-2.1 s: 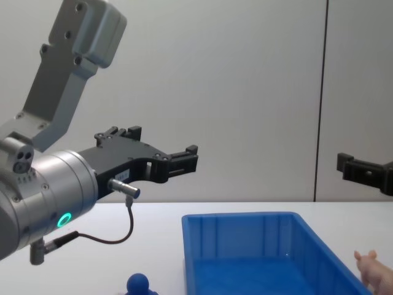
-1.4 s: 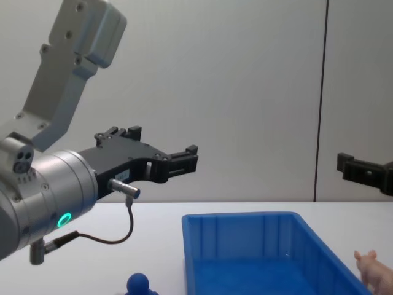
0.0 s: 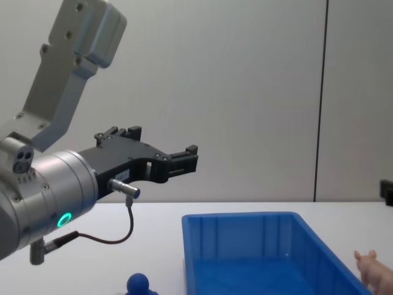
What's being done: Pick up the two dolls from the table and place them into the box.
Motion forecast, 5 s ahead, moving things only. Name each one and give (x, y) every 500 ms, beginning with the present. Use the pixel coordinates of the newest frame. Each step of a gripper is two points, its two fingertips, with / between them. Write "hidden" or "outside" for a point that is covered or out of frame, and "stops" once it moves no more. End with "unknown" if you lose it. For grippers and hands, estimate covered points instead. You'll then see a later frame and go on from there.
brown toy lion: hidden hidden hidden hidden hidden hidden (375, 191) (324, 198) (262, 261) (240, 265) (240, 265)
robot's right gripper: (383, 193)/outside outside outside outside outside outside (386, 205)/outside (319, 199)/(334, 196) (269, 213)/(300, 207) (275, 216)/(322, 208) (317, 218)/(369, 212)

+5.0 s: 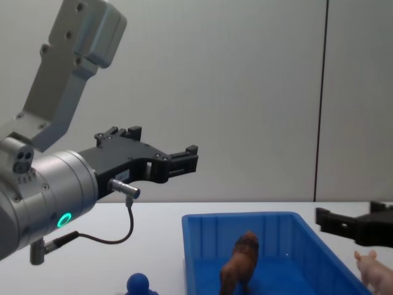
pink toy pig: (376, 275) (376, 275) (376, 275) (375, 274) (370, 259) (352, 220) (315, 221) (292, 262) hidden hidden hidden
robot's left gripper: (138, 136)/(190, 155) (138, 136)/(190, 155) (138, 136)/(190, 155) (138, 136)/(190, 155) (138, 136)/(190, 155) (138, 136)/(190, 155) (138, 136)/(190, 155) (138, 136)/(190, 155) (138, 136)/(190, 155) (138, 136)/(190, 155) (134, 143)/(186, 161)
robot's right gripper: (317, 218)/(369, 212) (354, 238)/outside (360, 267)/outside (359, 285)/(392, 280) (364, 279)/(384, 276) (347, 223)/(366, 220) (304, 200)/(323, 198) (280, 212)/(315, 206) (287, 213)/(336, 206) (324, 213)/(376, 209) (342, 216)/outside

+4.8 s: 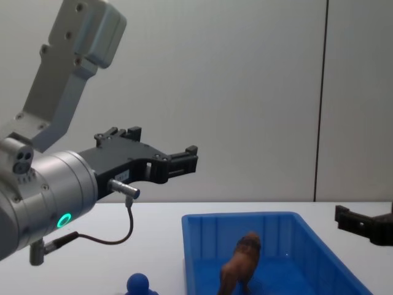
blue toy figure: (140, 293) (140, 293) (140, 293) (140, 293) (140, 293) (140, 293) (139, 289) (147, 241) (166, 206) (202, 190) (213, 246)
robot's left gripper: (137, 137)/(190, 156) (123, 162)/(175, 178) (106, 208)/(157, 222) (100, 246)/(150, 261) (103, 266)/(152, 283) (118, 283)/(148, 293) (129, 282)/(143, 287) (133, 232)/(144, 236) (160, 191)/(167, 193) (199, 178)/(203, 179) (213, 178)/(233, 187)
robot's right gripper: (337, 216)/(391, 212) (346, 217)/outside (349, 218)/outside stops

